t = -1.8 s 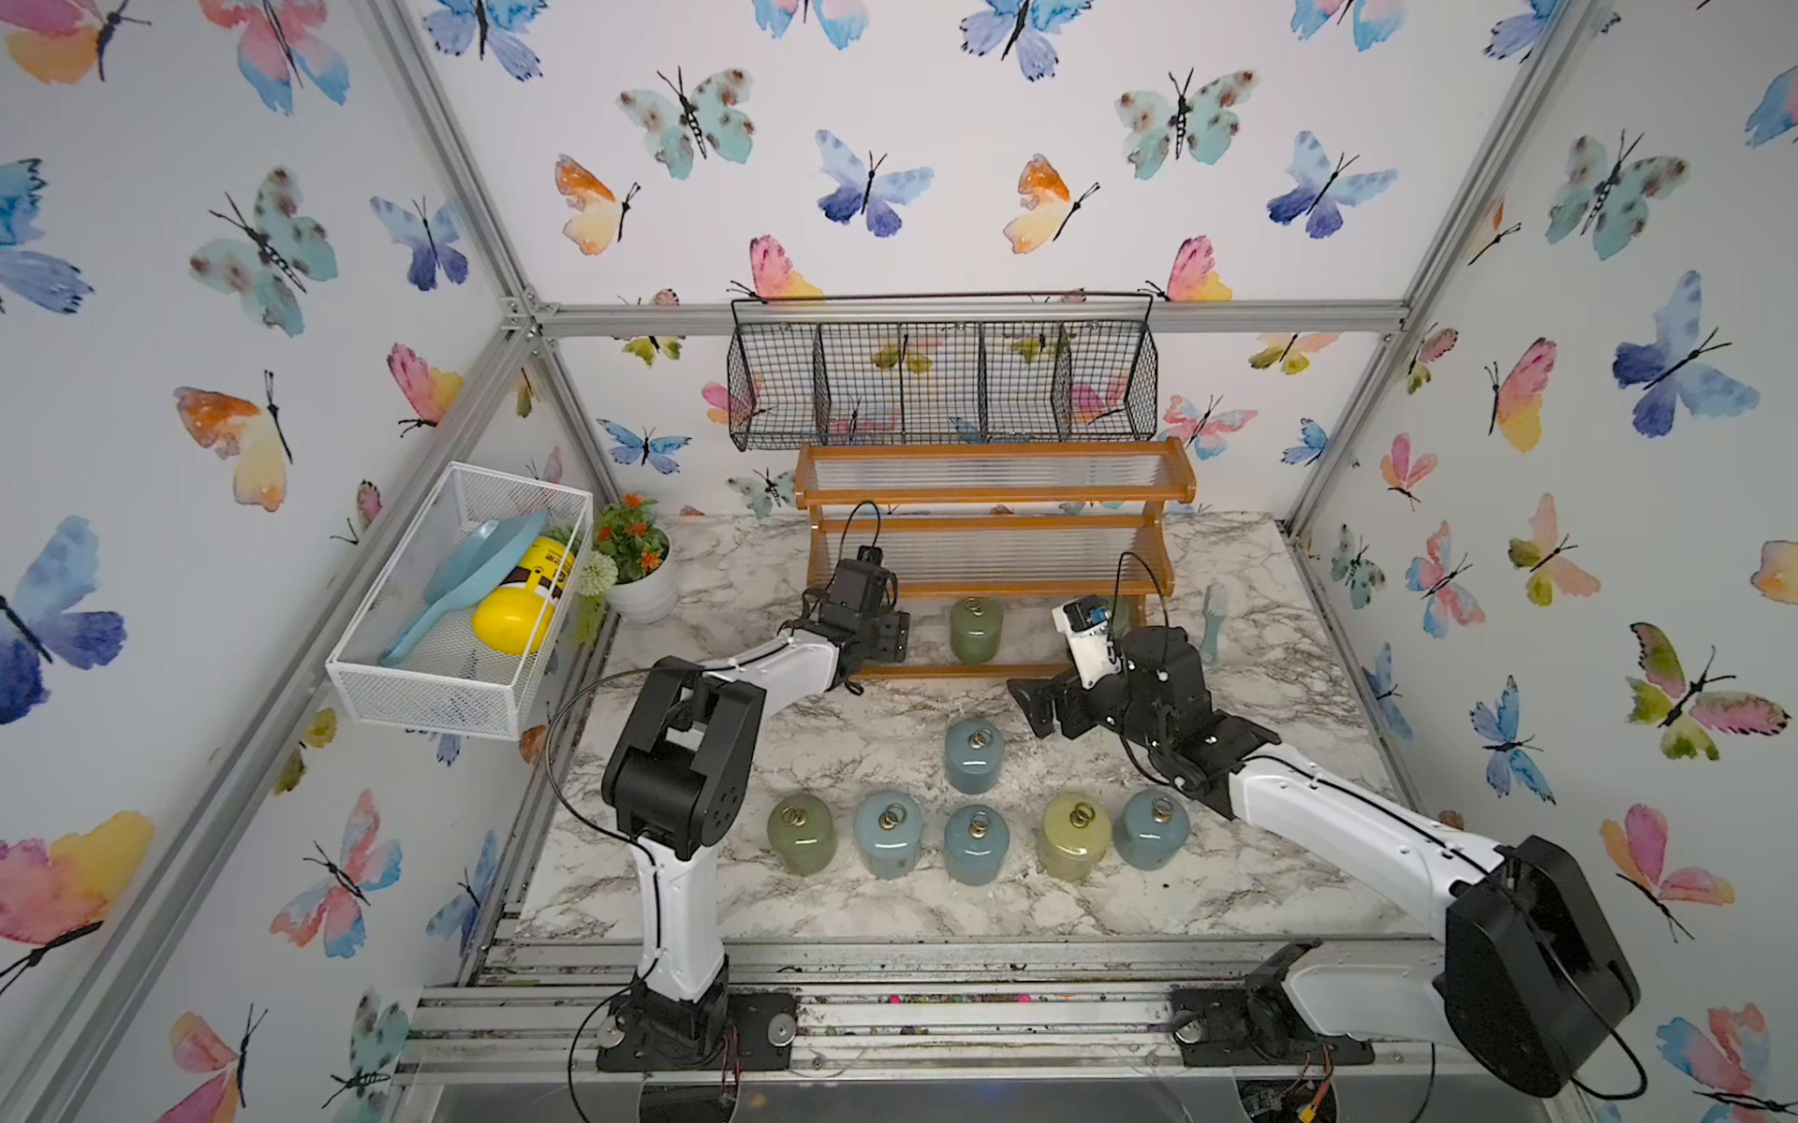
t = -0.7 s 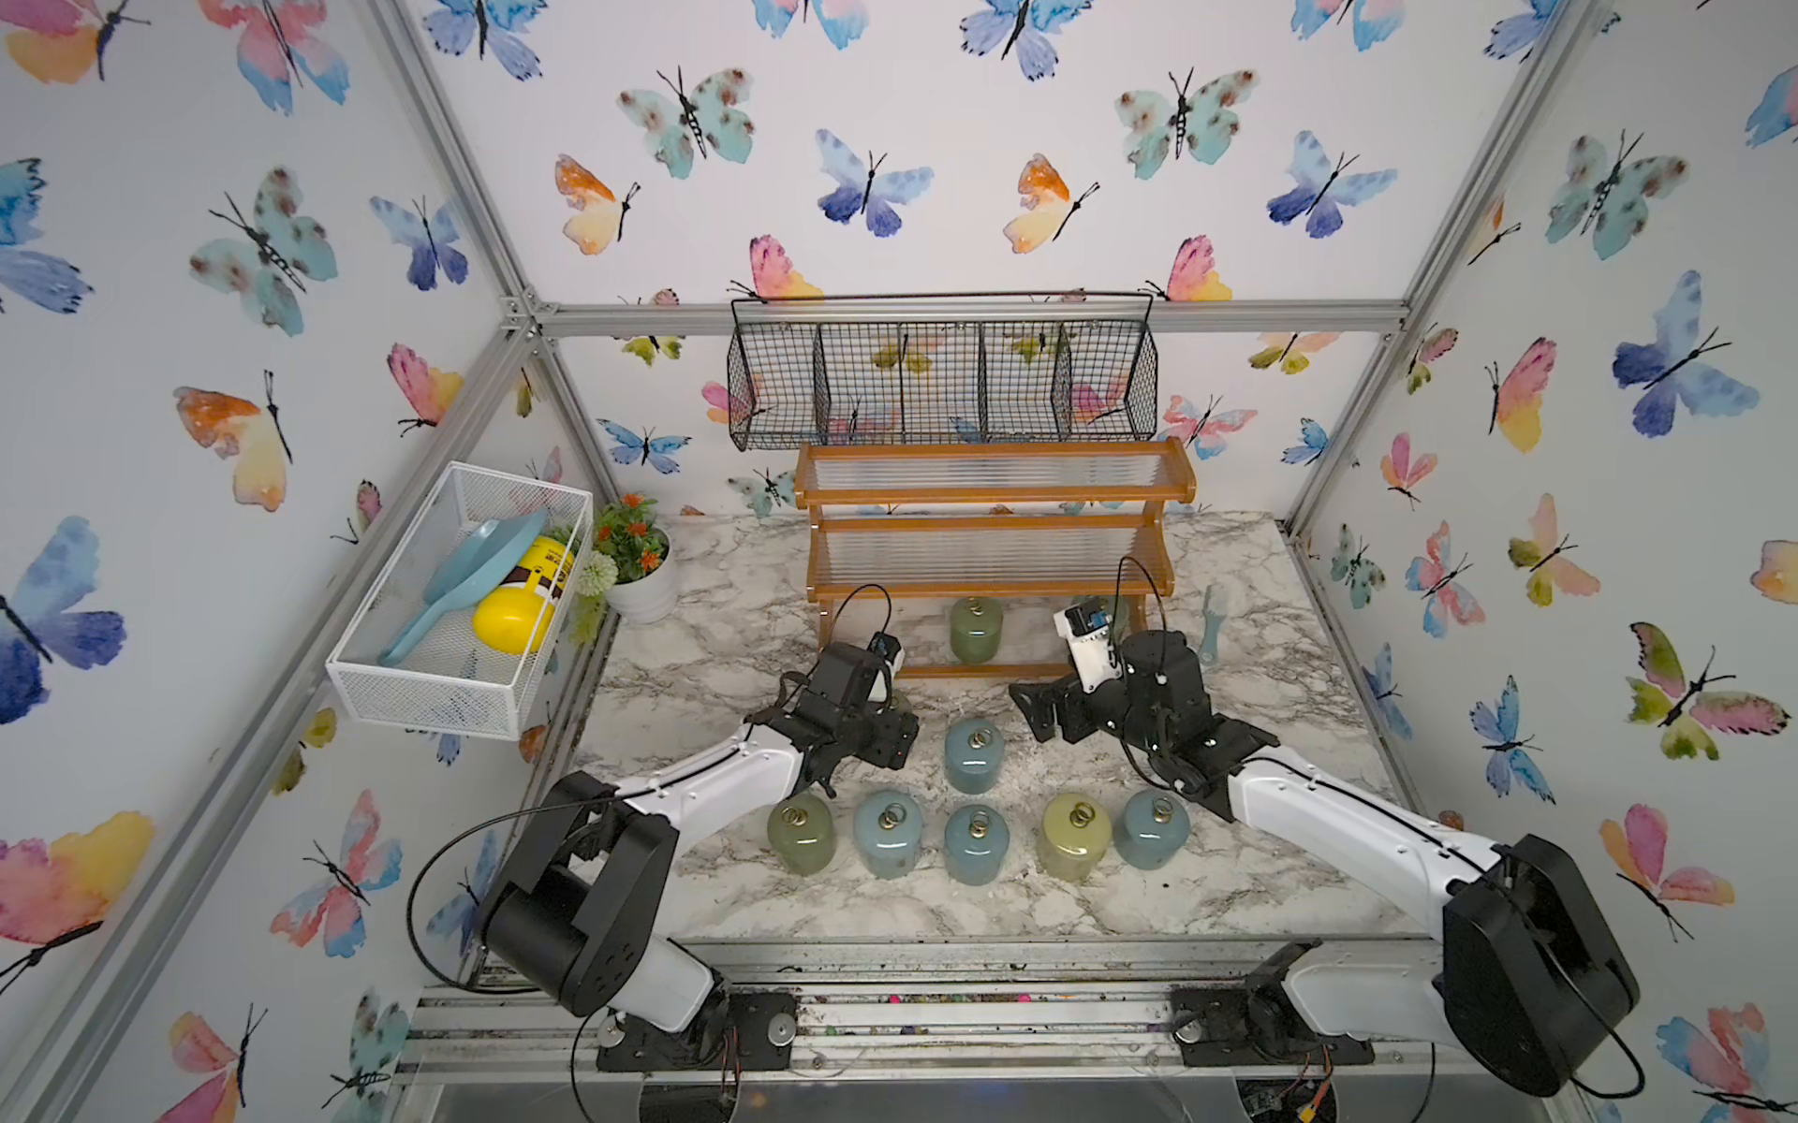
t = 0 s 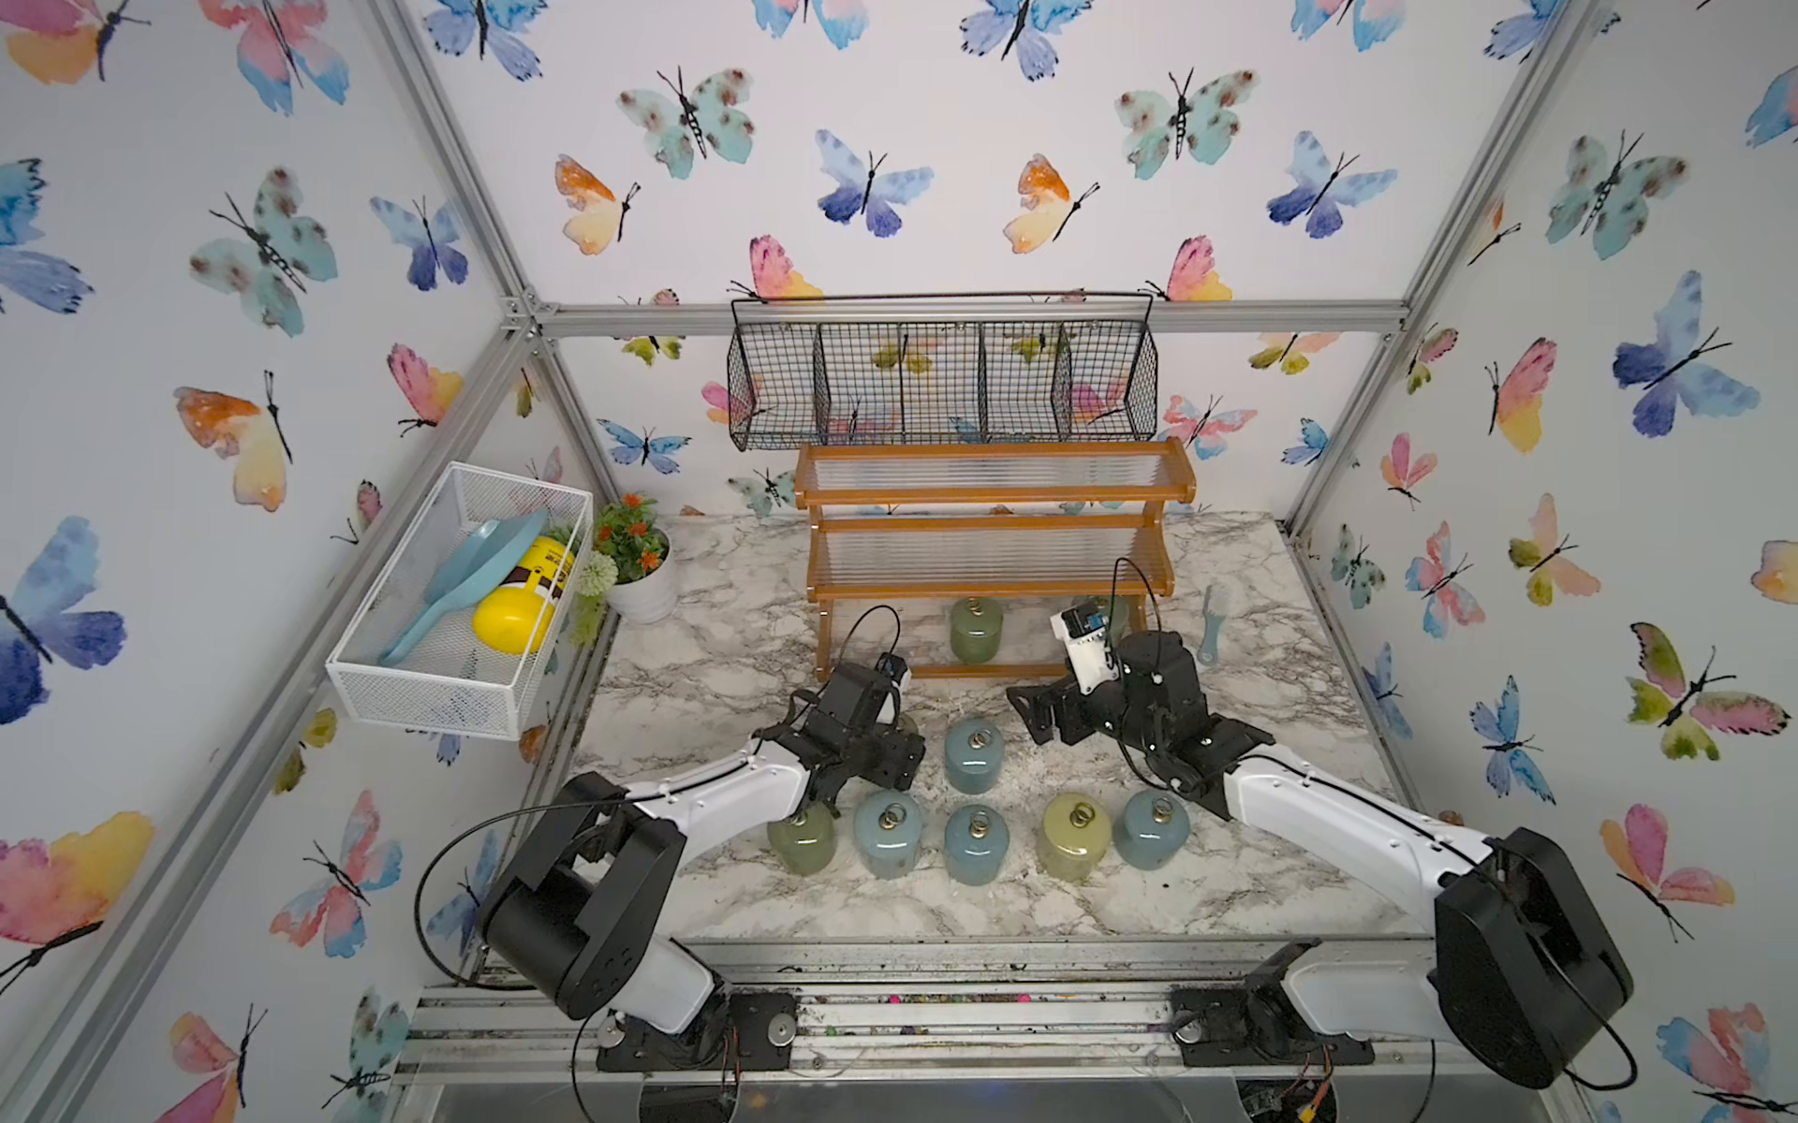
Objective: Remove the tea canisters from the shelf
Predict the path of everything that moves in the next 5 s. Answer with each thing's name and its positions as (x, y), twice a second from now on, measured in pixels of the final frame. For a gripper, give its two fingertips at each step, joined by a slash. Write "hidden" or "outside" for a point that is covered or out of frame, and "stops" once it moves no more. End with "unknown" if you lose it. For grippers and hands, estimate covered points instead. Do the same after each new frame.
robot's left gripper: (871, 731)/(921, 752) (871, 730)/(922, 750) (868, 722)/(926, 744) (855, 687)/(921, 708) (823, 690)/(896, 705) (800, 705)/(874, 714) (793, 714)/(868, 722) (789, 716)/(865, 723) (785, 720)/(860, 727) stops
robot's right gripper: (1010, 690)/(1065, 661) (1009, 690)/(1065, 661) (1010, 692)/(1065, 663) (1007, 693)/(1062, 664) (980, 662)/(1034, 637) (961, 622)/(1017, 601) (954, 619)/(1010, 600) (947, 610)/(1002, 592) stops

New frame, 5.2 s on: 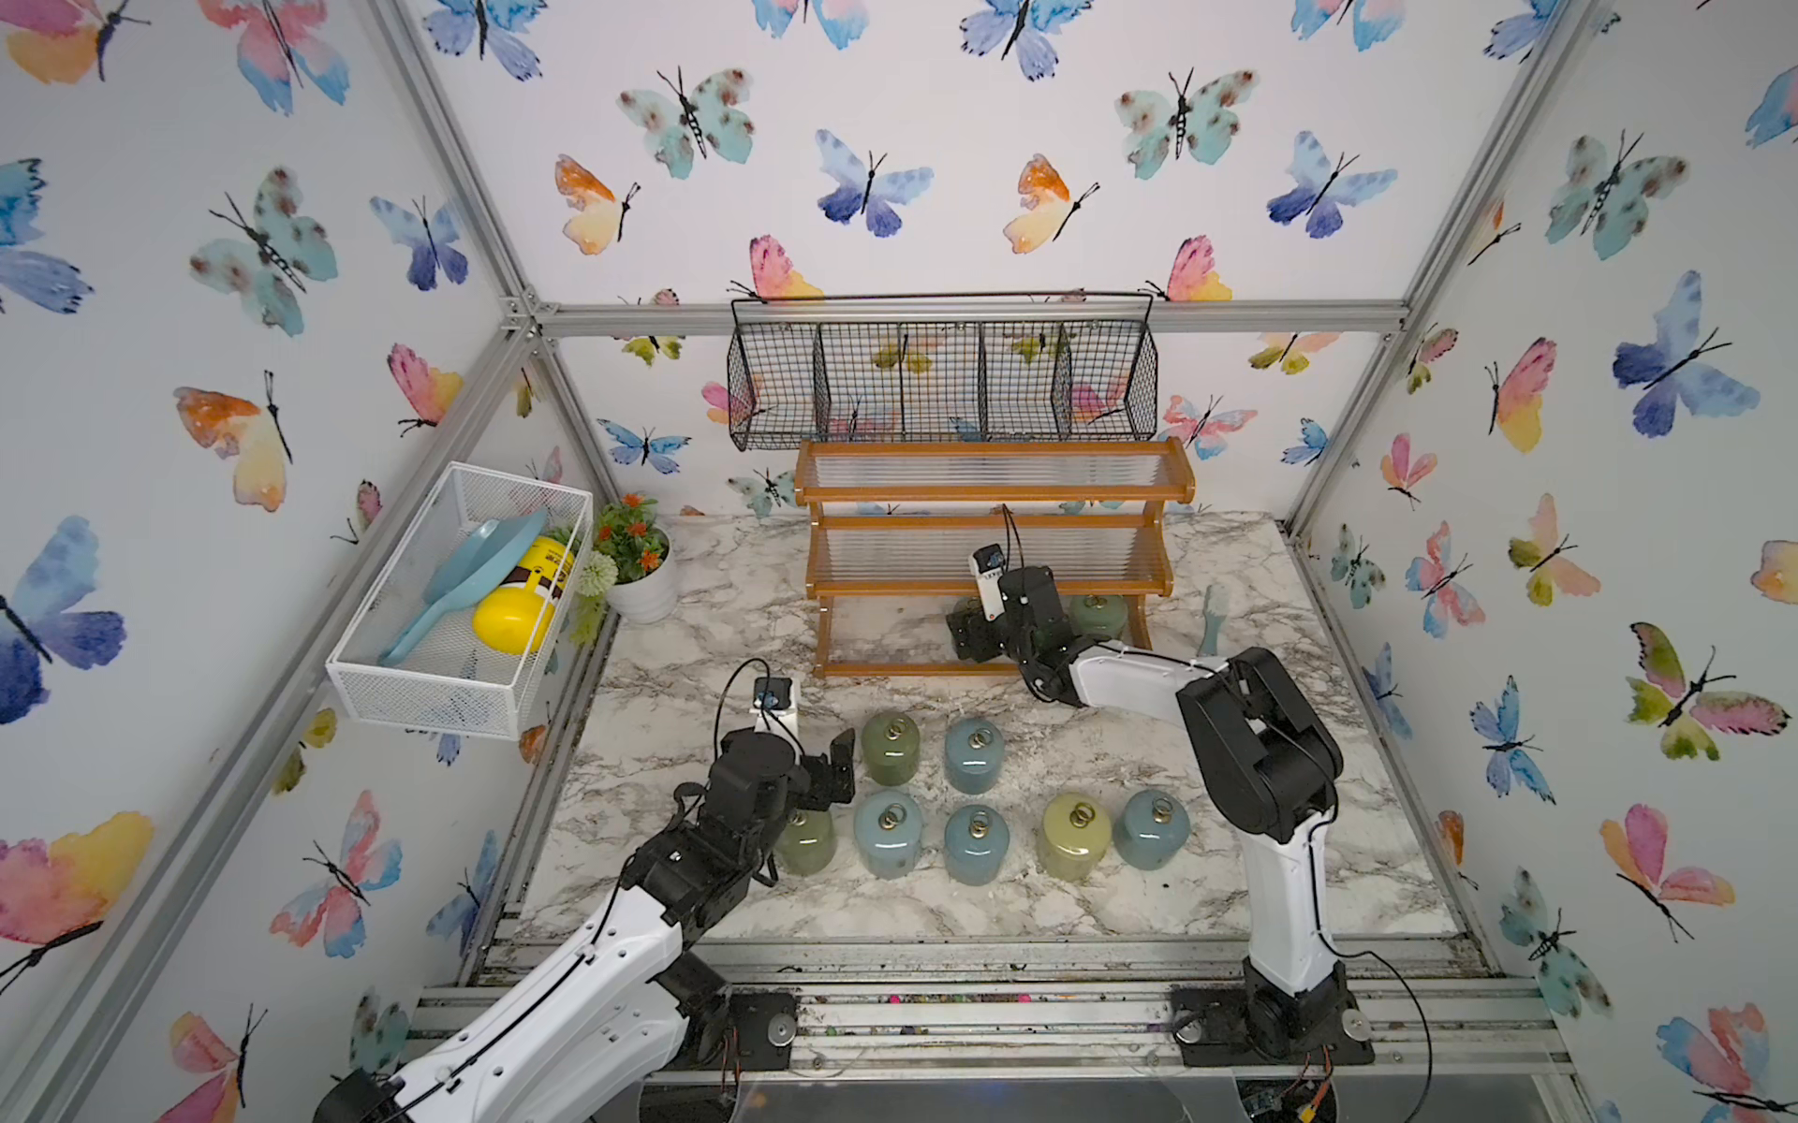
olive green tea canister: (978, 629) (989, 637) (1011, 660) (1041, 711) (1051, 733) stops
robot's right gripper: (946, 612)/(992, 596) (960, 623)/(1005, 606) (985, 648)/(1032, 628) (1013, 700)/(1060, 681) (1022, 719)/(1069, 703) (1022, 721)/(1073, 705) (1024, 717)/(1081, 700) (1070, 655)/(1134, 646) (1072, 630)/(1134, 621) (1068, 618)/(1128, 609) (1064, 612)/(1123, 603)

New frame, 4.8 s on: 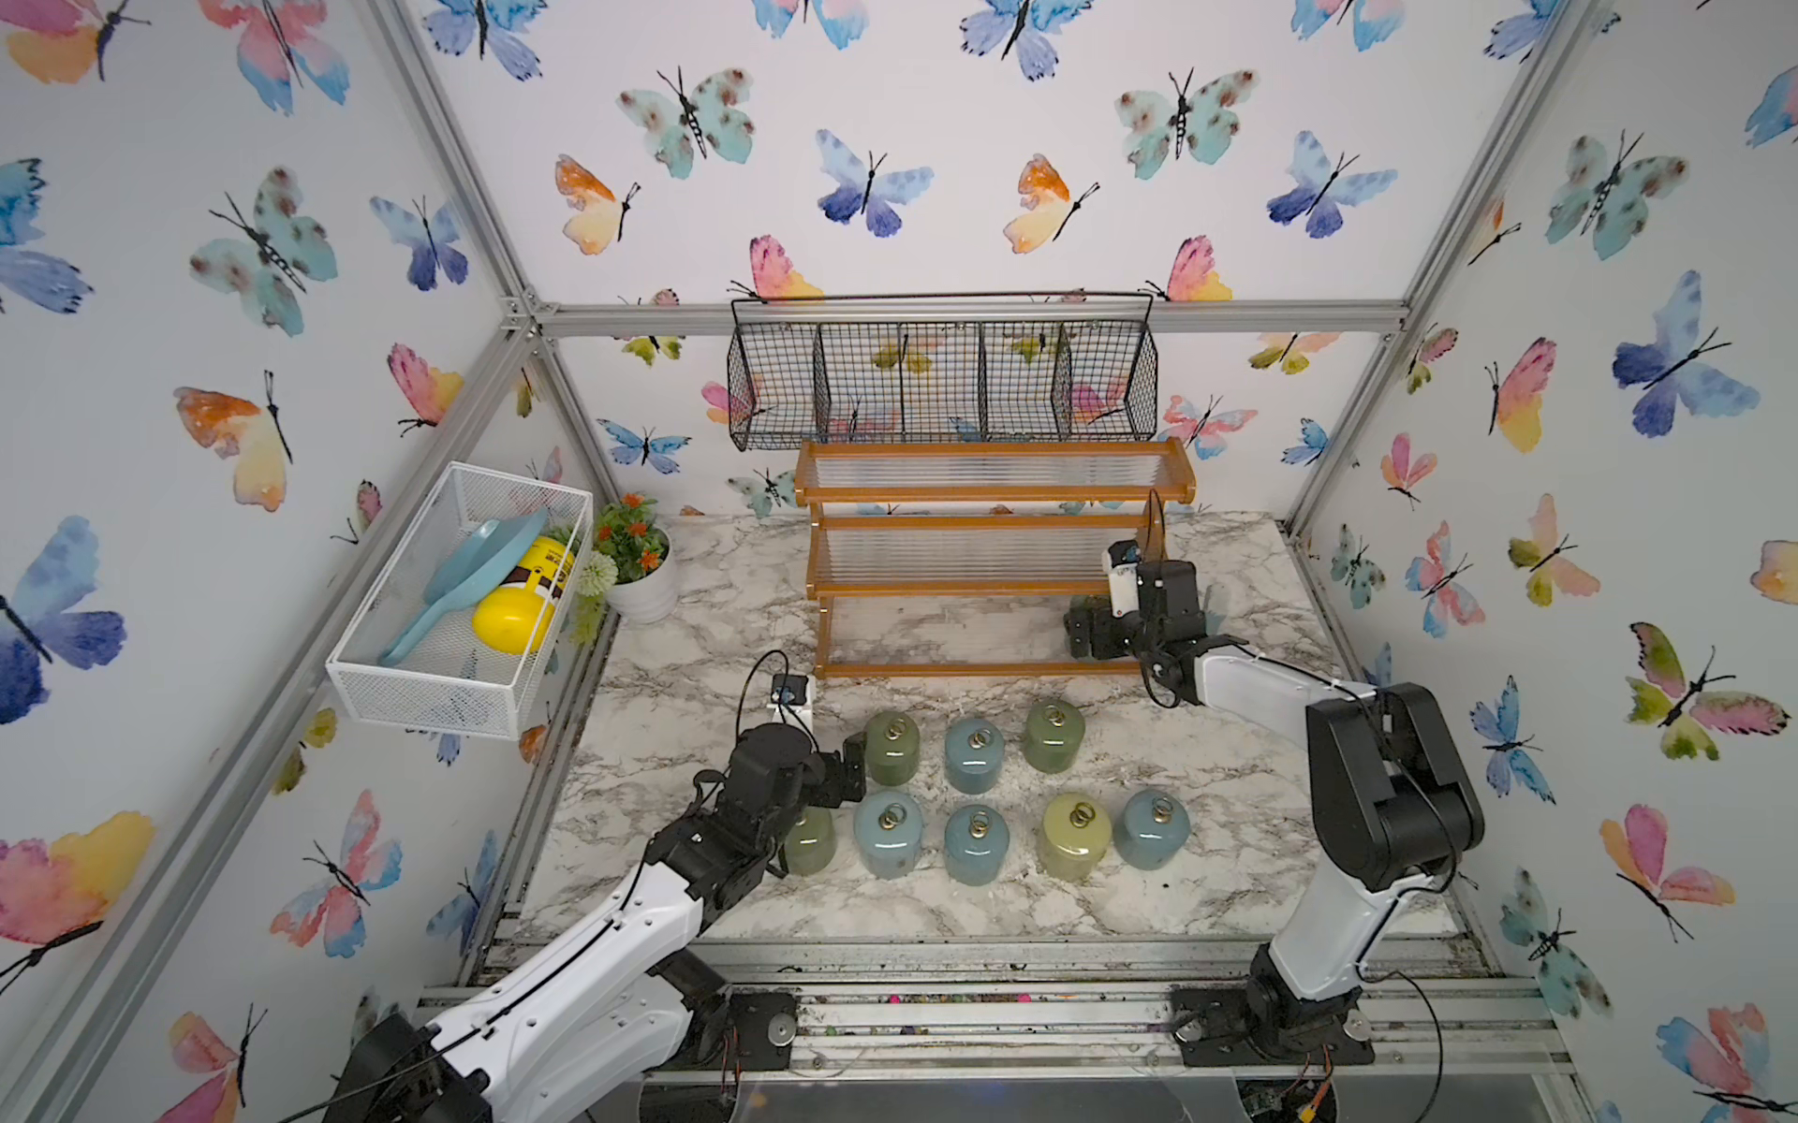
sage green tea canister: (1098, 623) (1098, 623) (1097, 625) (1097, 629) (1109, 643) (1121, 688) (1128, 725) stops
robot's left gripper: (788, 730)/(863, 736) (788, 728)/(862, 734) (787, 729)/(861, 735) (787, 729)/(861, 736) (787, 730)/(861, 736) (788, 732)/(862, 739) (790, 732)/(863, 738) (790, 734)/(863, 740) (790, 734)/(863, 740) (742, 716)/(816, 712) (679, 716)/(751, 701)
robot's right gripper: (1065, 613)/(1125, 604) (1063, 612)/(1122, 604) (1060, 609)/(1115, 600) (1064, 611)/(1114, 601) (1077, 618)/(1129, 609) (1097, 682)/(1151, 677) (1102, 705)/(1156, 703) (1102, 707)/(1157, 705) (1102, 702)/(1165, 700) (1137, 641)/(1207, 643) (1198, 673)/(1264, 687)

